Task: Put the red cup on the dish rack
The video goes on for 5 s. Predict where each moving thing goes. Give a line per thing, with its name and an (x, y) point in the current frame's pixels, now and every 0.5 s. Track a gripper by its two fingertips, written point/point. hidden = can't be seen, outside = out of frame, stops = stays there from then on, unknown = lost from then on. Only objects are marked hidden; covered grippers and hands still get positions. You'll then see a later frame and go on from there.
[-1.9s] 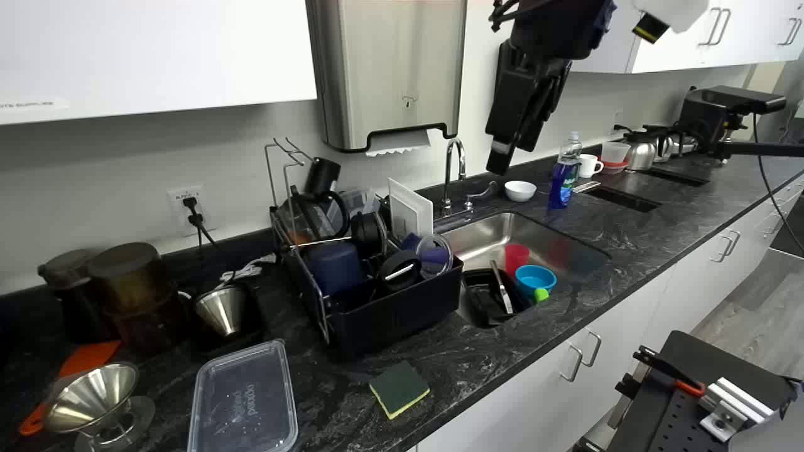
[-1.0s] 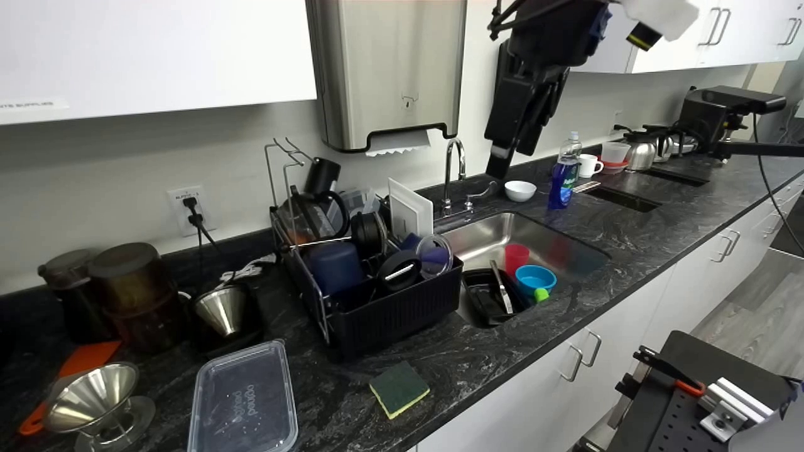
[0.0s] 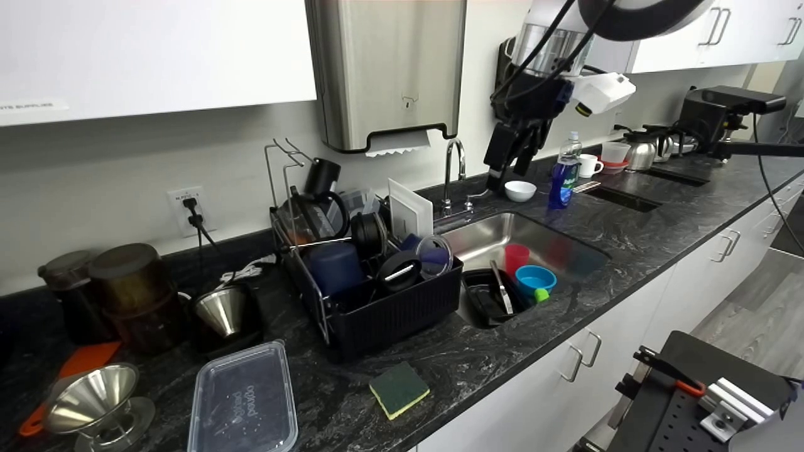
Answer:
gripper: (516, 172)/(492, 187) (531, 177)/(507, 191) (551, 181)/(526, 192) (561, 185)/(535, 195) (561, 185)/(534, 195) (553, 191)/(527, 200) (544, 190)/(518, 197) (548, 198)/(522, 205) (553, 212)/(528, 218) (553, 216)/(527, 223) (549, 219)/(523, 226)

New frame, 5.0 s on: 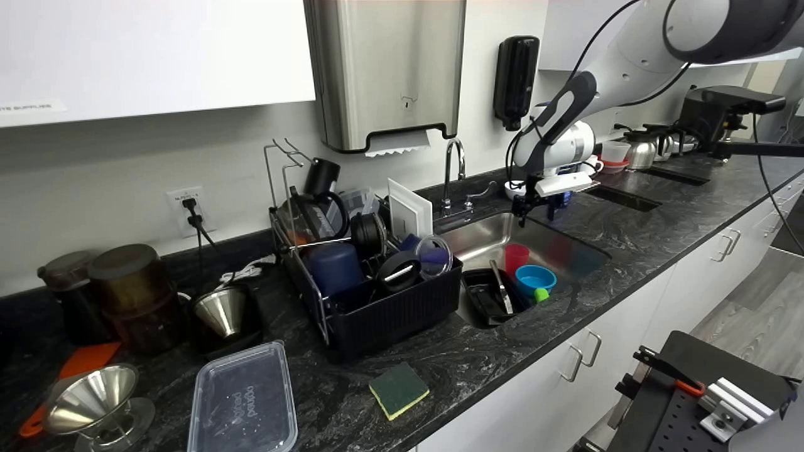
gripper: (549, 219)/(523, 226) (539, 227)/(515, 234) (539, 231)/(515, 238) (549, 234)/(524, 242) (547, 240)/(523, 248) (546, 243)/(522, 250) (545, 246)/(522, 254) (545, 248)/(521, 256) (545, 248)/(521, 256) (546, 251)/(522, 259) (541, 256)/(526, 261)

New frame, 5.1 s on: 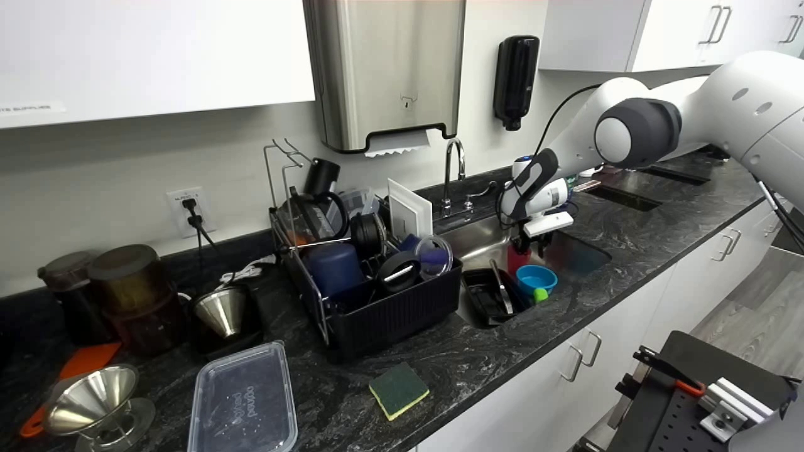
red cup: (518, 260) (519, 257) (520, 254) (515, 233) (522, 219) (536, 215) (532, 218) (529, 221) (524, 226) (513, 222) (495, 209)
gripper: (541, 256)/(526, 261) (534, 257)/(531, 258) (531, 253)/(530, 253) (526, 231)/(524, 232) (533, 216)/(531, 216) (547, 213)/(546, 213) (545, 215)/(544, 216) (535, 219)/(534, 220) (528, 225)/(527, 226) (528, 225)/(527, 226) (515, 217)/(514, 217)

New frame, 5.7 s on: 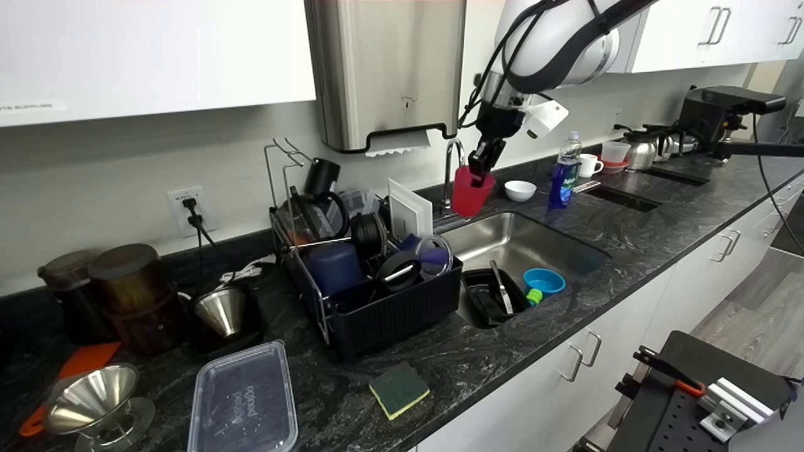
red cup: (471, 191) (457, 195) (443, 199) (429, 215) (405, 242) (383, 257) (361, 263) (347, 261) stops
gripper: (476, 187)/(476, 187) (466, 186)/(465, 187) (447, 195)/(447, 195) (436, 213)/(435, 213) (412, 238)/(411, 239) (391, 252)/(390, 252) (366, 257)/(365, 258) (354, 254)/(353, 255) stops

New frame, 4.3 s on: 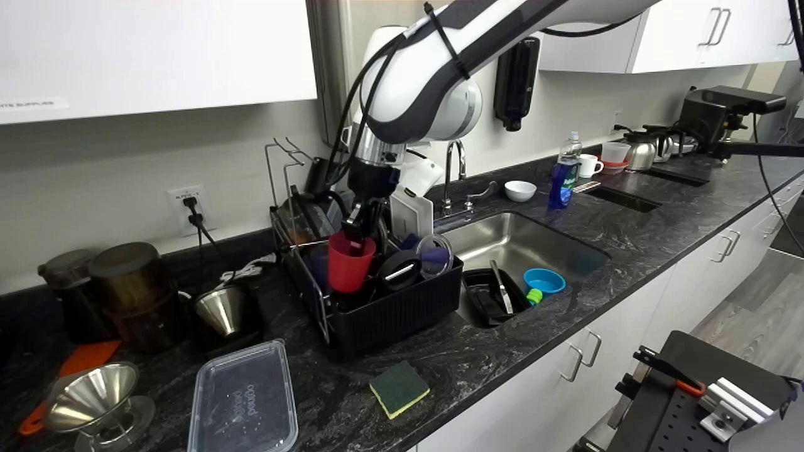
red cup: (349, 262) (348, 261) (347, 255) (345, 240) (344, 225) (352, 222) (364, 224) (386, 237) (395, 240) stops
navy blue tumbler: (334, 269) (334, 269) (334, 267) (332, 262) (330, 256) stops
gripper: (357, 255)/(356, 256) (355, 253)/(354, 254) (354, 252)/(353, 253) (353, 248)/(352, 249) (349, 222)/(348, 223) (351, 211)/(350, 212) (366, 215)/(365, 215) (392, 233)/(392, 234) (402, 235)/(401, 236) (405, 236)/(402, 241) (416, 232)/(409, 244)

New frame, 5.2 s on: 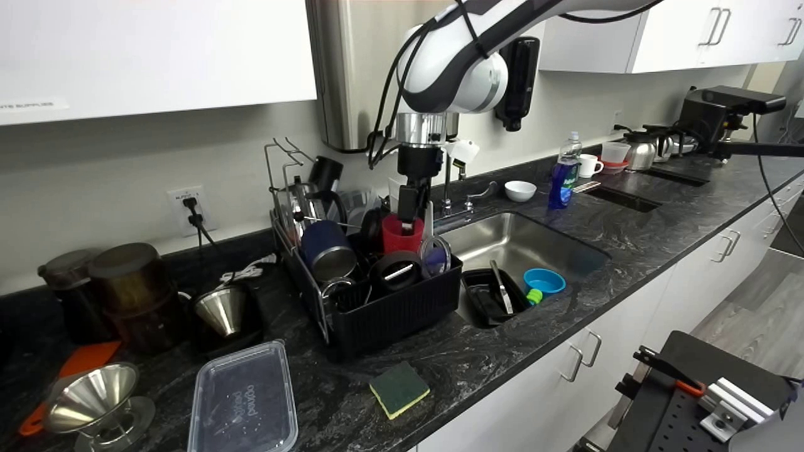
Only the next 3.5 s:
red cup: (402, 240) (392, 246) (381, 253) (374, 257) stops
gripper: (418, 226)/(408, 240) (418, 217)/(408, 230) (421, 193)/(409, 203) (434, 167)/(422, 174) (458, 157)/(444, 163) (488, 152)/(470, 159) (513, 164)/(492, 171) (532, 177)/(511, 185)

